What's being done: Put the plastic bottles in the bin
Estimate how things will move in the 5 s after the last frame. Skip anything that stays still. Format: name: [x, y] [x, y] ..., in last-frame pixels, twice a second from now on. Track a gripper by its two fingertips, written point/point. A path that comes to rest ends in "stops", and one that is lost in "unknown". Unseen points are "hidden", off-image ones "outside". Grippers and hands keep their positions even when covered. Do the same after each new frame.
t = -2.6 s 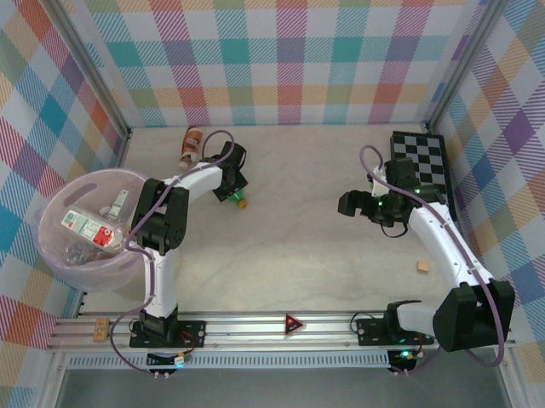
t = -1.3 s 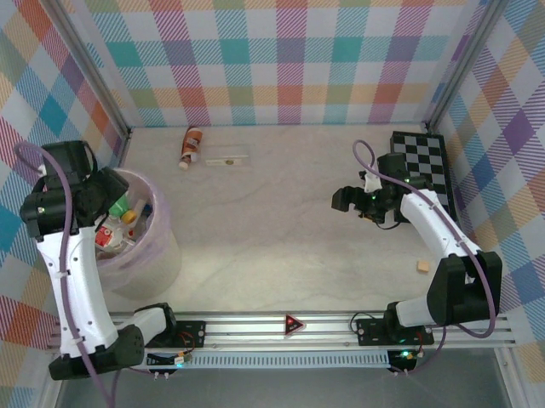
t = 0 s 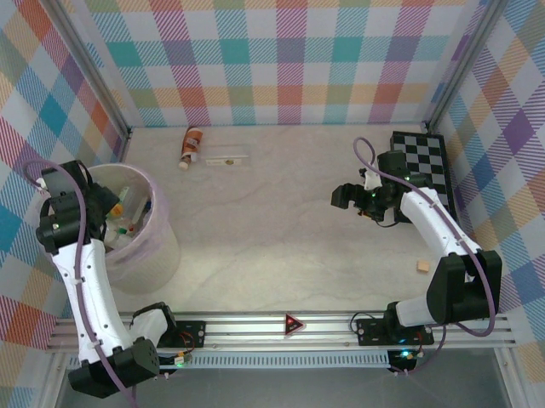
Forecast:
clear square bottle with white cap: [223, 156] hidden hidden hidden hidden [223, 156] [225, 153] [234, 151] [255, 133] [258, 116] [199, 125]
robot's left gripper: [94, 204]/[101, 197] [89, 194]/[110, 178] [169, 147]/[202, 144] [247, 153]/[275, 152] [234, 162]/[250, 144] [233, 166]/[241, 144] [233, 163]/[236, 145] [237, 160]/[240, 148] [262, 148]/[270, 138] [258, 129]/[271, 125] [197, 146]/[212, 147]
robot's right gripper: [334, 203]/[358, 212] [333, 202]/[356, 211] [333, 201]/[356, 211] [334, 200]/[358, 209] [336, 206]/[361, 215] [339, 209]/[364, 217] [341, 211]/[367, 219] [341, 212]/[367, 220] [341, 210]/[366, 218] [339, 209]/[364, 217] [337, 206]/[362, 215]

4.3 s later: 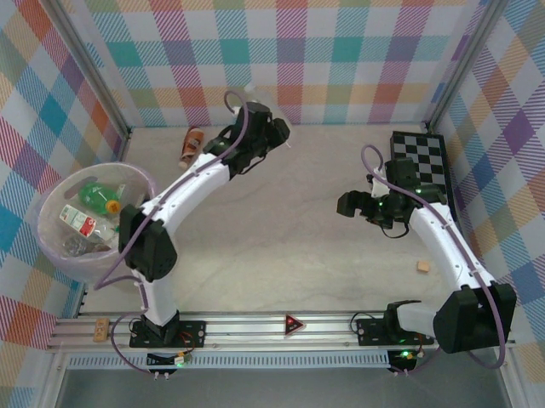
green bottle with yellow cap: [99, 197] [99, 197] [99, 197] hidden hidden hidden hidden hidden hidden hidden [74, 202]
clear square bottle with white cap: [270, 116] [241, 116] [136, 138] [112, 176] [130, 194] [129, 198] [127, 200] [125, 203] stops
robot's left gripper: [270, 135]/[281, 128] [230, 138]/[245, 138] [131, 165]/[149, 164] [100, 202]/[119, 199] [99, 205]/[138, 196] [117, 172]/[142, 169] [111, 168]/[122, 165] [109, 187]/[115, 185] [105, 157]/[131, 150] [179, 131]/[208, 137] [218, 139]/[243, 149]
robot's right gripper: [340, 210]/[365, 218] [338, 207]/[363, 215] [336, 205]/[361, 213] [333, 204]/[357, 213] [331, 205]/[355, 213] [329, 206]/[353, 215] stops

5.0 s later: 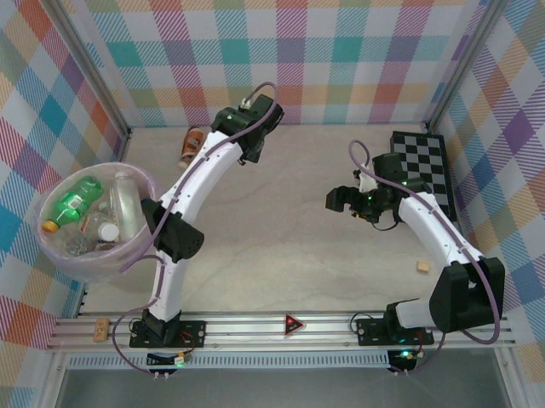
green bottle with yellow cap: [74, 202] [74, 202] [66, 201] [60, 201] [56, 201] [52, 201] stops
clear square bottle with white cap: [127, 206] [127, 206] [119, 203] [114, 202] [110, 201] [106, 200] [106, 200] [106, 200] [106, 200] [106, 200] hidden
orange-brown labelled bottle: [192, 147] hidden hidden hidden hidden [192, 145] [192, 144] [203, 152] hidden [101, 136] [90, 175]
bin with translucent purple liner: [106, 227] [106, 227] [98, 224] [94, 223] [91, 223] stops
clear bottle with red and white label: [92, 224] [92, 224] [85, 222] [80, 221] [77, 221] [73, 220] [72, 220] [72, 220] [72, 220] hidden hidden
robot's left gripper: [217, 139]/[243, 149] [196, 141]/[222, 143] [183, 154]/[209, 149] [182, 170]/[207, 164] [177, 165]/[202, 159] [172, 160]/[196, 153] [183, 157]/[196, 154] [195, 165]/[204, 163] [213, 146]/[223, 145] [139, 144]/[153, 142] [88, 210]/[102, 203]
robot's right gripper: [327, 206]/[351, 214] [328, 212]/[351, 219] [328, 218]/[352, 226] [330, 221]/[354, 228] [332, 223]/[357, 230] [333, 225]/[358, 232] [334, 225]/[359, 232] [334, 223]/[359, 231] [334, 220]/[359, 227] [327, 208]/[351, 214] [322, 205]/[345, 213]

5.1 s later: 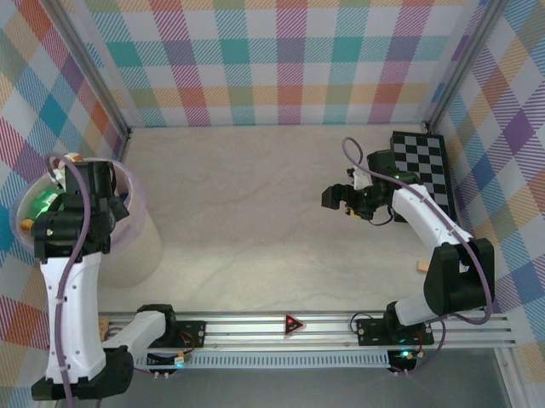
green bottle with yellow cap: [51, 201] [51, 201] [51, 201] [36, 214] [44, 209] [88, 163] [76, 183] [72, 196] hidden hidden hidden
orange-brown labelled bottle: [87, 184] [106, 196] [112, 194] [112, 202] [118, 202] [146, 180] [128, 194] [121, 206] [120, 208] [118, 205] [116, 201]
bin with translucent purple liner: [87, 222] [87, 222] [87, 222] [82, 230] [86, 229] [107, 204] [88, 222] [85, 231] [90, 234] stops
clear bottle with red and white label: hidden hidden [72, 220] [63, 229] [68, 225] [92, 187] [75, 216] [72, 229] hidden hidden hidden
robot's left gripper: [87, 211]/[104, 203] [67, 192]/[106, 176] [94, 181]/[114, 174] [88, 192]/[103, 185] [99, 190]/[111, 183] [145, 164]/[157, 159] [113, 179]/[124, 173] [99, 196]/[121, 184] [92, 187]/[122, 172] [127, 181]/[153, 177] [214, 156]/[240, 161]
robot's right gripper: [322, 205]/[345, 212] [322, 205]/[344, 212] [321, 206]/[343, 213] [321, 206]/[343, 213] [321, 206]/[343, 213] [323, 207]/[345, 214] [323, 207]/[346, 214] [323, 207]/[346, 215] [324, 206]/[347, 213] [324, 206]/[347, 213] [330, 196]/[357, 200]

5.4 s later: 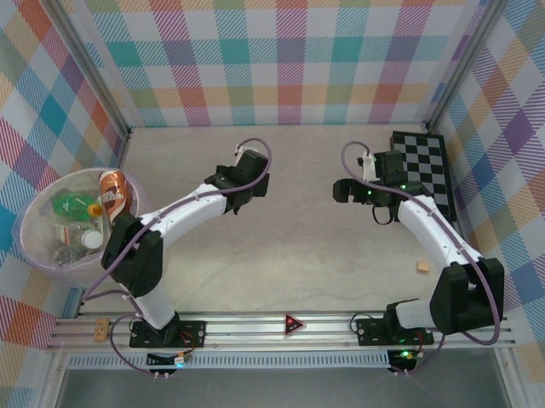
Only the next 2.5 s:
robot's left gripper: [226, 173]/[256, 177] [200, 179]/[228, 181] [185, 180]/[214, 180] [173, 193]/[203, 193] [170, 199]/[199, 197] [174, 199]/[203, 197]
robot's right gripper: [338, 190]/[366, 191] [352, 188]/[381, 188] [358, 193]/[387, 194] [362, 192]/[391, 193] [363, 193]/[392, 195] [362, 196]/[391, 198]

